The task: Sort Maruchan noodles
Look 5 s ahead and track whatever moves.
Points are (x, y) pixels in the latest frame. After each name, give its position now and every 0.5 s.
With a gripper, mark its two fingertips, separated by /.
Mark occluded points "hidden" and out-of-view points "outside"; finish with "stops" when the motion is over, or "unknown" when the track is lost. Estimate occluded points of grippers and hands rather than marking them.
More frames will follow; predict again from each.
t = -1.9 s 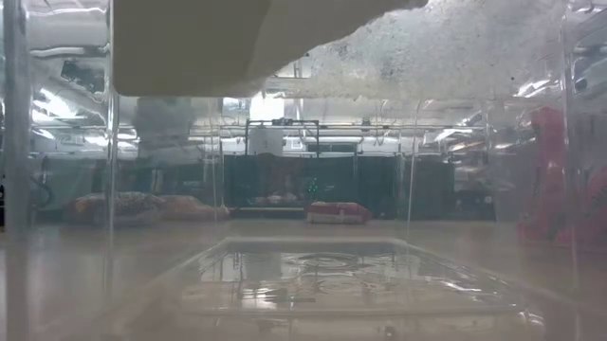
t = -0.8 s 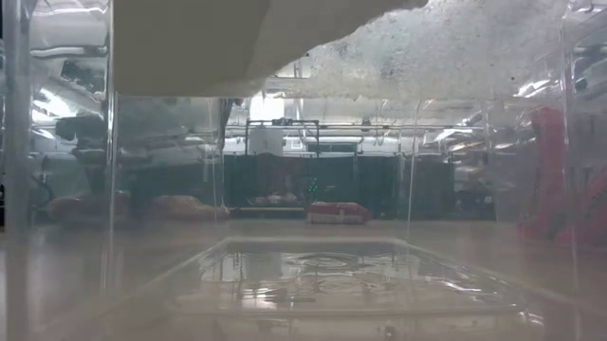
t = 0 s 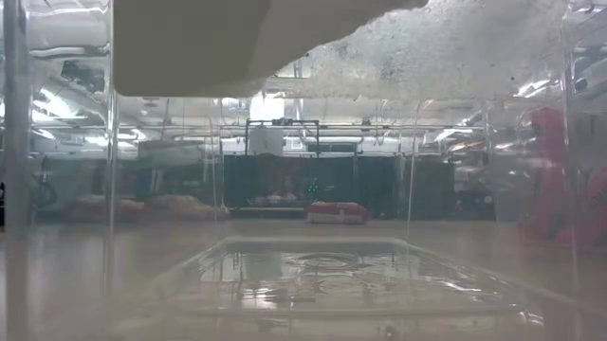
maroon and white noodle packet: hidden hidden (384, 19) (412, 12) (427, 5) (415, 10) (356, 39) (311, 64) (332, 84) (378, 127) (396, 126)
clear container with paper label: (318, 152) (318, 152) (321, 151) (340, 151) (340, 151) (335, 150) (315, 149) (303, 150) (321, 154) (338, 154) (341, 154)
black robot gripper: outside outside outside outside outside outside outside outside (416, 47)/(388, 49) (433, 20)/(404, 32) outside

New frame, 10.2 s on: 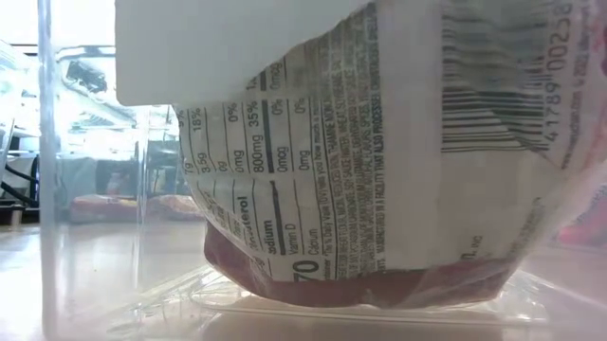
red and yellow noodle packet: (106, 208) (106, 208) (106, 208) (106, 208) (106, 208) (117, 192) (130, 170) hidden hidden hidden hidden
black robot gripper: outside outside outside (97, 124)/(116, 123) (107, 188)/(129, 187) (116, 182)/(138, 182) (122, 156)/(145, 155) outside outside outside outside

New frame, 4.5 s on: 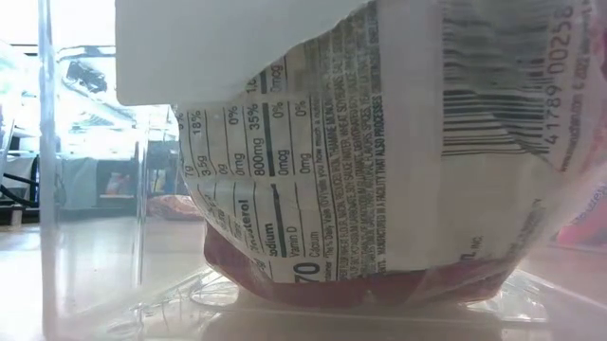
black robot gripper: outside outside outside outside outside outside outside outside (188, 186)/(211, 186) (186, 208)/(207, 208) (187, 207)/(204, 207)

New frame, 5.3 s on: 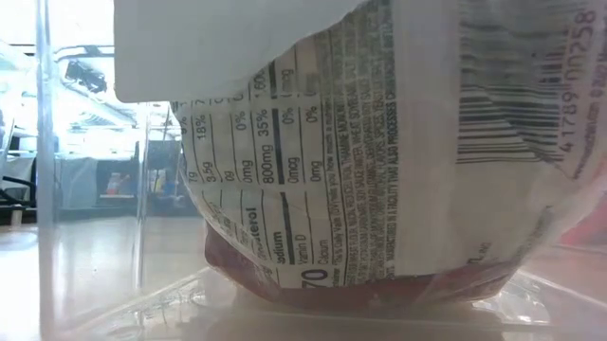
maroon and white noodle packet: (407, 133) (407, 133) (407, 133) (407, 133) (398, 134) (376, 137) (362, 138) stops

